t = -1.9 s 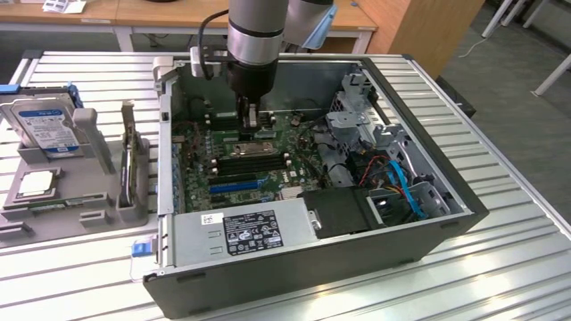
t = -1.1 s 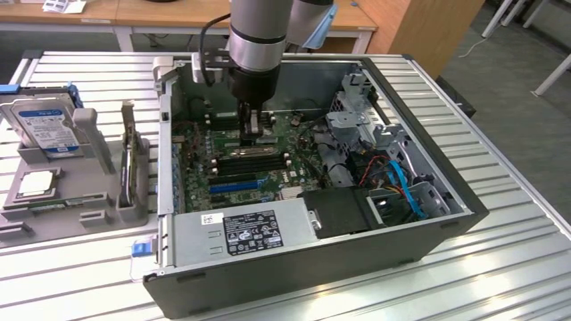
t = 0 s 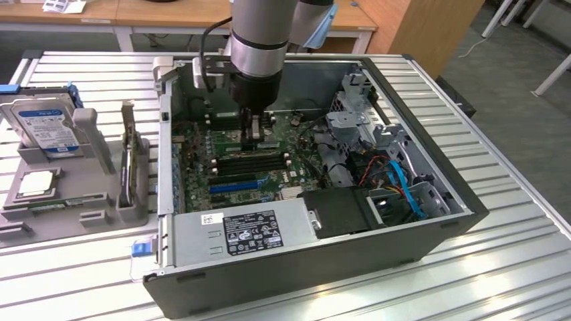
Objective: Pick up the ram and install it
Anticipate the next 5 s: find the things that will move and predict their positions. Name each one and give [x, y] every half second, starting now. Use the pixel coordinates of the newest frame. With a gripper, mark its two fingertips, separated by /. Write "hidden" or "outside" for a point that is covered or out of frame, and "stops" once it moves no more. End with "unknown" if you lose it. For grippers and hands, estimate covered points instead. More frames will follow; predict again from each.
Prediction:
black robot gripper: [249, 150]/[249, 145] [252, 150]/[252, 145] [253, 150]/[253, 145] [252, 150]/[252, 146] [252, 153]/[252, 148] [252, 155]/[252, 151] [253, 159]/[253, 155] stops

